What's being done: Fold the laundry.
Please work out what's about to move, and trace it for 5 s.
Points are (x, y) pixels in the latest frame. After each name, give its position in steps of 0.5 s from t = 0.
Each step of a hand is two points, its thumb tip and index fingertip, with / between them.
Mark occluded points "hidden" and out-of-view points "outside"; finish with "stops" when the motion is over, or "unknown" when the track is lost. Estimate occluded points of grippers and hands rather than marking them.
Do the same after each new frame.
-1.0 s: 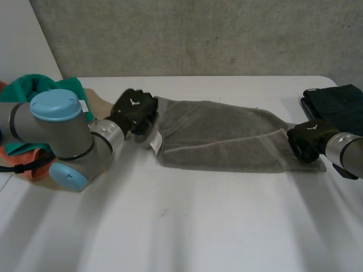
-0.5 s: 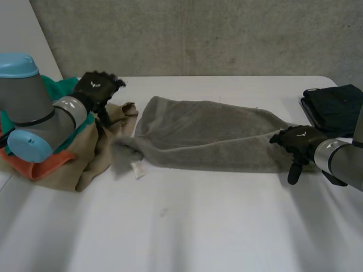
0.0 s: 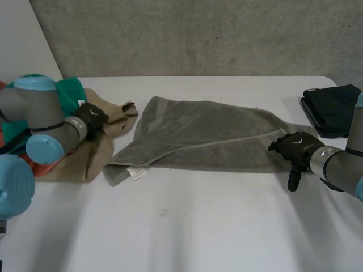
grey towel: (211, 140) (211, 140) (211, 140) (211, 140) (211, 140) (211, 140) (207, 132) (197, 112) (209, 24) (207, 139) (209, 140)
tan garment: (71, 139) (54, 118) (60, 131) (48, 125) (51, 128) stops
green towel: (41, 110) (20, 94) (26, 101) (28, 95) (29, 100) (33, 103) stops
orange towel: (27, 141) (3, 133) (19, 140) (11, 137) (17, 138) (22, 139) stops
left black-gloved robot hand: (96, 135)/(107, 119) (30, 108)/(31, 94) (72, 118)/(92, 81) (65, 123)/(70, 110) (84, 130)/(94, 100) (116, 157)/(124, 128) (113, 137)/(117, 128) (108, 82)/(111, 73) outside (121, 138)/(124, 128) (115, 128)/(117, 118)
right black-gloved robot hand: (292, 189)/(269, 149) (285, 192)/(261, 151) (285, 189)/(261, 148) (289, 189)/(265, 148) (288, 183)/(264, 141) (289, 175)/(266, 131) (283, 153)/(265, 116) (274, 111)/(264, 91) (305, 11)/(298, 3) (271, 160)/(263, 148) (293, 160)/(285, 137)

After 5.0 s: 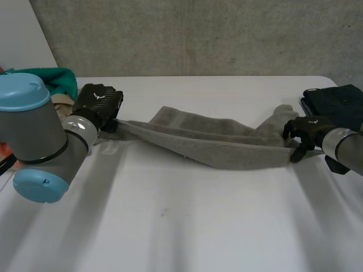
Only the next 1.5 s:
grey towel: (209, 140) (206, 116) (204, 126) (202, 68)
left black-gloved robot hand: (115, 128)/(117, 118) (80, 86)/(83, 74) (88, 70)/(93, 59) (87, 48)/(90, 38)
right black-gloved robot hand: (293, 160)/(285, 137) (348, 100)/(341, 86) (334, 73)/(326, 63) (327, 46)/(321, 36)

